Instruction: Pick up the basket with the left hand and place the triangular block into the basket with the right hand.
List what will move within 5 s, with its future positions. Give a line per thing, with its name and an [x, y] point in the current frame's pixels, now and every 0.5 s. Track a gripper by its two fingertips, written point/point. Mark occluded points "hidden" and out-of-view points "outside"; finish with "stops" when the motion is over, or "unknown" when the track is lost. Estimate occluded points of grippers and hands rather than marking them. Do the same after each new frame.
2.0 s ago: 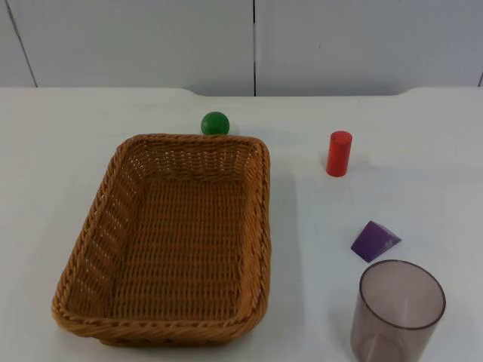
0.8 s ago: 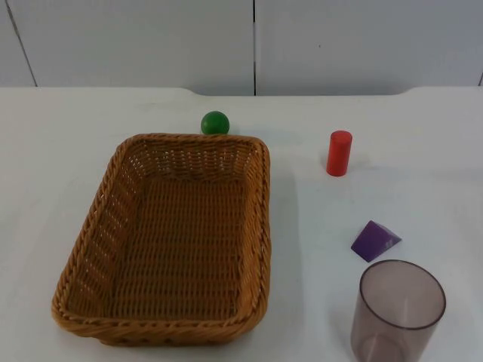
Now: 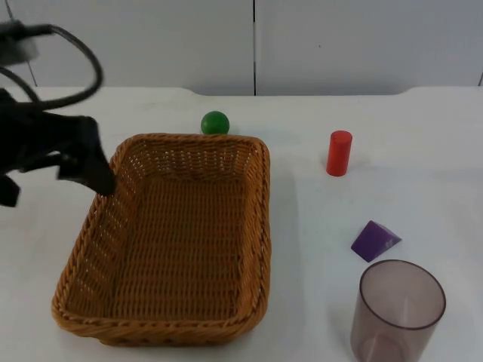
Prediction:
brown wicker basket: [171, 238] [171, 238] [180, 238] [144, 228] [109, 219] [95, 216] stops
left gripper: [111, 195]/[14, 206] [152, 238]/[69, 243] [129, 250]/[101, 243] [84, 243]/[59, 238] [39, 235]/[17, 233] [21, 232]/[0, 231] stops
right gripper: outside outside outside outside outside outside outside [467, 197]/[481, 198] [402, 177]/[471, 175] [373, 189]/[442, 197] [334, 189]/[397, 214]

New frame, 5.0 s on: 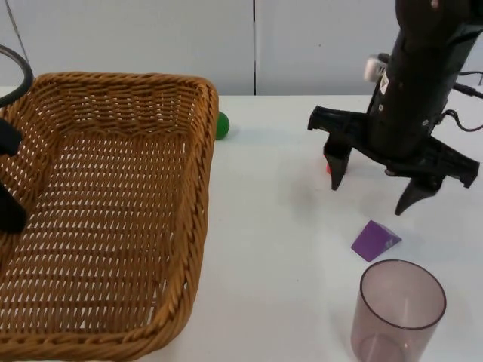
purple triangular block: [375, 241] [375, 241] [375, 241] [375, 241] [390, 219] [405, 198] [385, 169] [311, 127] [236, 85] [160, 128] [142, 161]
right gripper: [334, 189]/[397, 214] [347, 207]/[422, 241] [337, 221]/[405, 257] [343, 222]/[408, 258] [363, 208]/[417, 232] [383, 193]/[427, 207] [366, 169]/[403, 173] [295, 131]/[328, 126] [225, 94]/[253, 79] [146, 138]/[175, 123] [94, 90]/[161, 68]

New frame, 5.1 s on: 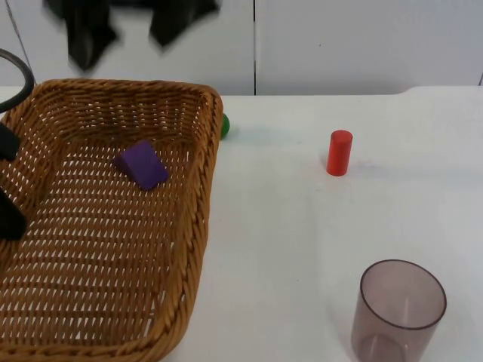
brown wicker basket: [96, 222] [93, 219] [98, 207] [104, 195] stops
purple triangular block: [141, 164] [138, 162] [129, 159] [121, 156] stops
left gripper: [21, 239]/[0, 238] [19, 235]/[0, 233] [36, 227]/[11, 225] [53, 220]/[23, 216] [60, 199]/[23, 197] [63, 114]/[0, 126] outside outside outside outside outside

